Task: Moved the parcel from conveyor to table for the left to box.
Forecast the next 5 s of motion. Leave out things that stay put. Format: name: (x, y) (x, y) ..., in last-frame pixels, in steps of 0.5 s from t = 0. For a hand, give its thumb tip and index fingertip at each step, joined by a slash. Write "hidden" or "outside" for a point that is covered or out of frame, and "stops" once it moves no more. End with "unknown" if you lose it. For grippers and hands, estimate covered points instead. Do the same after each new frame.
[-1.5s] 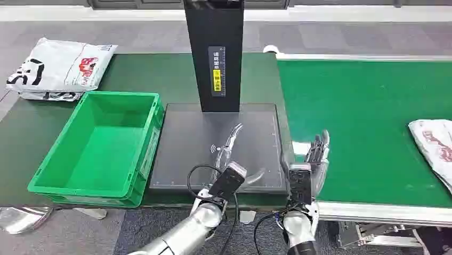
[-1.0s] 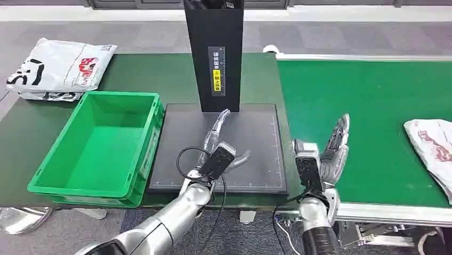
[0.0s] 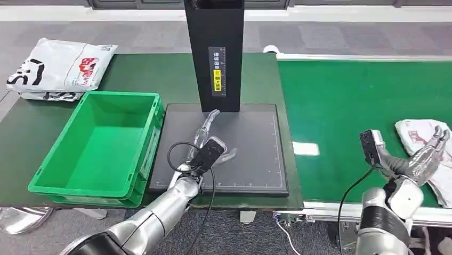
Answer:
white parcel with bold red print: (432, 161) (429, 161) (426, 161) (423, 161) (420, 161) (416, 162) (412, 162) (409, 163) (405, 163) (400, 163) (395, 163)
left robot hand: (236, 149)/(218, 111) (237, 153)/(219, 114) (238, 156)/(220, 118) (239, 160)/(220, 122) (243, 160)/(226, 121) (248, 159)/(231, 121) (244, 163)/(227, 124) stops
right robot hand: (378, 147)/(438, 127) (383, 161)/(442, 150) (388, 175)/(447, 172) (393, 189)/(451, 194) (394, 192)/(451, 199) (395, 196)/(451, 203) (389, 191)/(441, 188) (383, 187)/(430, 175) (382, 188)/(427, 176) (382, 193)/(426, 182) (380, 198)/(418, 190)

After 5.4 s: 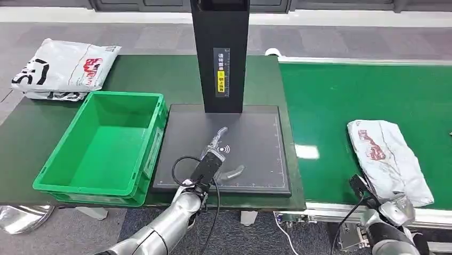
white parcel with bold red print: (389, 163) (380, 160) (372, 109) (312, 79) (249, 119) (247, 128) (250, 134) (253, 139) (254, 144) (248, 144) (242, 145)
white parcel with faded red print: hidden (449, 135) (449, 138) (448, 143) (447, 147) (445, 151) (443, 154) (441, 157) (440, 160) (438, 162) (436, 165)
left robot hand: (243, 166)/(227, 128) (243, 167)/(227, 129) (243, 166)/(227, 128) (236, 159)/(219, 121) (231, 150)/(212, 113) (235, 151)/(218, 114) (239, 158)/(228, 124) (243, 165)/(237, 134) (246, 171)/(244, 143) (242, 168)/(240, 149) (239, 165)/(237, 154)
right robot hand: (378, 196)/(401, 194) (378, 193)/(397, 188) (382, 153)/(399, 150) (324, 123)/(339, 117) (249, 156)/(259, 146) (242, 161)/(256, 153) (259, 155)/(273, 142) (276, 148)/(289, 131) (289, 142)/(302, 123) (286, 143)/(299, 123) (284, 143)/(297, 123)

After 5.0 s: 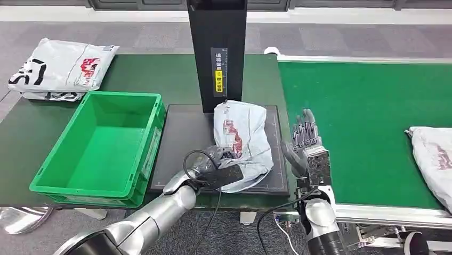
white parcel with bold red print: (242, 145) (210, 119) (136, 103) (56, 100) (68, 120) (78, 125) (88, 127) (93, 127) stops
white parcel with faded red print: (436, 165) (434, 166) (431, 168) (428, 169) (425, 170) (421, 170) (417, 170) (414, 170) (410, 170) (406, 170) (402, 170)
left robot hand: (239, 165)/(237, 154) (204, 125)/(196, 118) (138, 106)/(128, 99) (74, 106)/(64, 97) (96, 123)/(85, 122) (106, 107)/(89, 103) (113, 84)/(90, 73) (179, 93)/(173, 78) (232, 131)/(231, 105) (240, 151)/(231, 116) (239, 155)/(228, 119)
right robot hand: (284, 143)/(297, 123) (284, 143)/(298, 124) (289, 145)/(303, 127) (294, 147)/(309, 130) (294, 152)/(310, 134) (298, 148)/(314, 131) (302, 142)/(318, 128) (319, 136)/(343, 126) (334, 144)/(370, 135) (351, 167)/(391, 149) (364, 183)/(405, 171)

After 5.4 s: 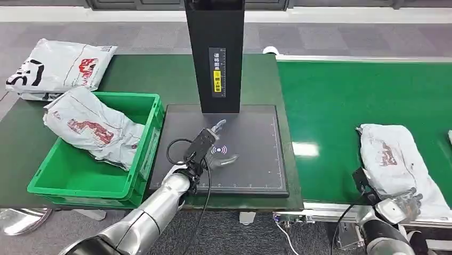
white parcel with faded red print: (398, 170) (386, 167) (358, 143) (320, 123) (281, 113) (245, 137) (243, 145) (241, 153) (241, 156) (241, 156) (236, 151)
white parcel with worn red print: (451, 137) (448, 142) (448, 145) (446, 149) (444, 152) (442, 156) (441, 159) (439, 163) (437, 165) (434, 168) (432, 170)
left robot hand: (237, 156)/(225, 121) (235, 155)/(225, 119) (223, 151)/(208, 119) (215, 144)/(197, 114) (209, 139)/(188, 109) (210, 137)/(189, 107) (214, 139)/(192, 105) (217, 141)/(195, 103) (224, 151)/(208, 117) (233, 168)/(229, 142) (231, 165)/(228, 145)
right robot hand: (374, 194)/(414, 189) (381, 192)/(400, 191) (366, 163)/(382, 159) (323, 150)/(338, 145) (281, 144)/(294, 138) (251, 163)/(261, 153) (264, 156)/(282, 140) (277, 149)/(302, 126) (283, 144)/(311, 119) (285, 141)/(312, 116) (286, 137)/(313, 114)

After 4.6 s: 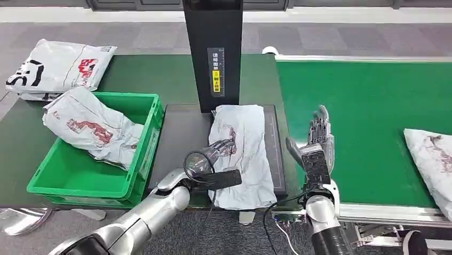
white parcel with faded red print: (242, 157) (235, 150) (231, 149) (169, 112) (110, 101) (78, 122) (83, 130) stops
white parcel with worn red print: (434, 168) (432, 170) (429, 172) (427, 173) (424, 174) (420, 174) (417, 174) (414, 174) (410, 174) (407, 174) (403, 174)
left robot hand: (236, 169)/(234, 142) (230, 163)/(227, 146) (225, 137)/(220, 125) (158, 104)/(152, 92) (107, 98)/(97, 87) (93, 121)/(81, 111) (99, 128)/(92, 120) (106, 132)/(95, 117) (117, 99)/(73, 66) (177, 117)/(146, 83) (218, 132)/(196, 96)
right robot hand: (287, 138)/(315, 114) (286, 137)/(312, 113) (292, 137)/(319, 115) (304, 139)/(328, 121) (311, 141)/(334, 126) (311, 142)/(333, 127) (309, 143)/(331, 126) (309, 143)/(331, 127) (309, 136)/(338, 125) (320, 141)/(353, 128) (335, 152)/(368, 139)

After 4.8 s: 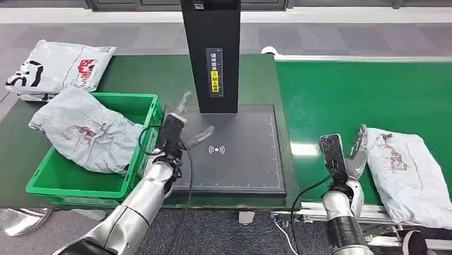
white parcel with worn red print: (405, 174) (399, 174) (394, 174) (377, 160) (344, 125) (303, 114) (250, 137) (219, 152) (222, 154) (224, 157) (227, 158)
left robot hand: (213, 127)/(189, 92) (224, 138)/(205, 101) (235, 148)/(221, 111) (238, 150)/(226, 113) (230, 140)/(213, 103) (222, 131)/(201, 96) (215, 125)/(191, 92) (216, 128)/(193, 97) (227, 144)/(212, 113) (238, 160)/(231, 130) (241, 171)/(242, 145)
right robot hand: (327, 144)/(362, 130) (347, 164)/(377, 153) (366, 183)/(392, 177) (371, 182)/(394, 177) (354, 150)/(375, 142) (320, 139)/(338, 129) (260, 162)/(271, 149) (234, 172)/(243, 158) (259, 163)/(272, 149) (284, 154)/(300, 140) (298, 147)/(317, 133)

